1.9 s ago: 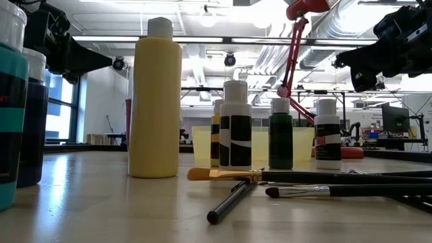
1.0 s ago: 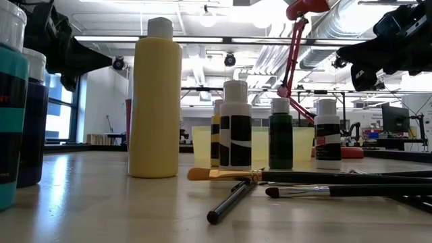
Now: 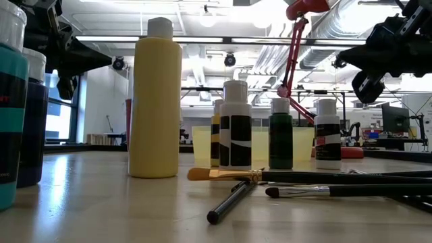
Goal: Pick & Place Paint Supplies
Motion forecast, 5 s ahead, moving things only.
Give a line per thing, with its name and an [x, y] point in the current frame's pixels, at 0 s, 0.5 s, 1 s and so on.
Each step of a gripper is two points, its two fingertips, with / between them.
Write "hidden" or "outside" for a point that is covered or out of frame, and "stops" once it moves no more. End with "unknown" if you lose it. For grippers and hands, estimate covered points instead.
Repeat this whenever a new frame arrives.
robot's left gripper: [111, 66]/[111, 66] [111, 66]/[111, 66] [111, 65]/[111, 65] [108, 16]/[108, 16] [114, 18]/[114, 18] [119, 21]/[119, 21] [119, 22]/[119, 22] stops
robot's right gripper: [340, 59]/[340, 59] [340, 61]/[340, 61] [335, 64]/[335, 64] [330, 49]/[330, 49] [312, 35]/[312, 35] [299, 34]/[299, 34] [319, 31]/[319, 31] [322, 63]/[321, 65] [327, 75]/[321, 87] [333, 96]/[321, 103] [327, 109]/[316, 115]

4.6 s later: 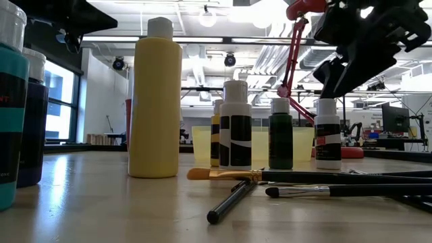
small white paint bottle with black and red label: [327, 134] [327, 134] [327, 134] [323, 126] [307, 86] [291, 68] [274, 82] [266, 98] [270, 115] [270, 118] [269, 136]
robot's right gripper: [332, 96]/[320, 104] [325, 110]/[314, 116] [326, 112]/[315, 117] [322, 113]/[317, 117] [311, 83]/[307, 88] [280, 27]/[280, 33] [264, 54]/[267, 58] [260, 95]/[265, 97] [265, 107]/[270, 108] [265, 106]/[270, 108] [260, 117]/[265, 118]

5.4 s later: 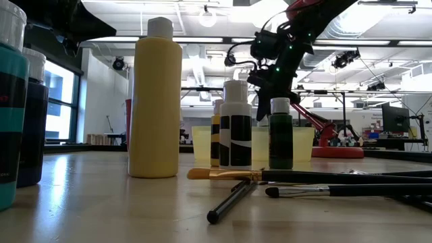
robot's right gripper: [259, 120]/[263, 122] [260, 121]/[265, 122] [261, 121]/[266, 122] [258, 128]/[264, 129] [268, 133]/[276, 134] [270, 134]/[279, 134] [272, 134]/[280, 134] [272, 134]/[280, 134] [279, 132]/[289, 132] [281, 66]/[290, 84] outside/[278, 28]

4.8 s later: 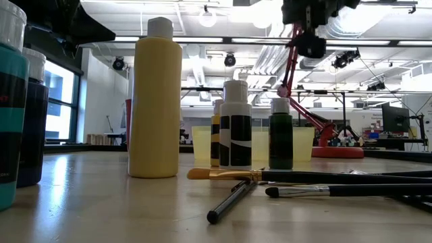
robot's left gripper: [117, 38]/[117, 38] [117, 38]/[117, 38] [117, 38]/[117, 38] [117, 38]/[117, 38] [117, 38]/[117, 38] [117, 38]/[117, 38] [117, 38]/[117, 38] [116, 41]/[116, 41] [116, 42]/[116, 42] [115, 44]/[115, 44] [114, 46]/[114, 46]
robot's right gripper: [282, 18]/[285, 45] outside outside/[274, 7] outside/[279, 23] outside/[279, 22] outside/[279, 22] [274, 6]/[275, 28] [286, 53]/[280, 69] [282, 84]/[274, 93] [280, 89]/[272, 98] [279, 101]/[272, 107]

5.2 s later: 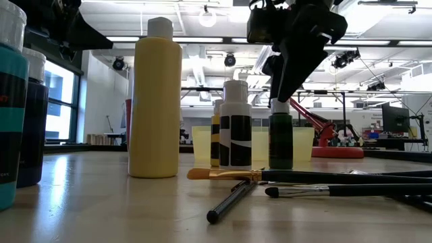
small dark green paint bottle: [281, 134] [281, 134] [281, 134] [281, 134] [280, 134] [281, 134] [277, 103] [278, 72] [283, 55] [283, 83] [288, 108]
robot's right gripper: [280, 101]/[272, 107] [280, 101]/[272, 107] [280, 101]/[272, 107] [280, 111]/[273, 116] [280, 113]/[276, 116] [280, 113]/[277, 116] [278, 88]/[276, 93] [279, 31]/[280, 38] [286, 40]/[289, 46] [285, 69]/[288, 73] [291, 94]/[293, 97]

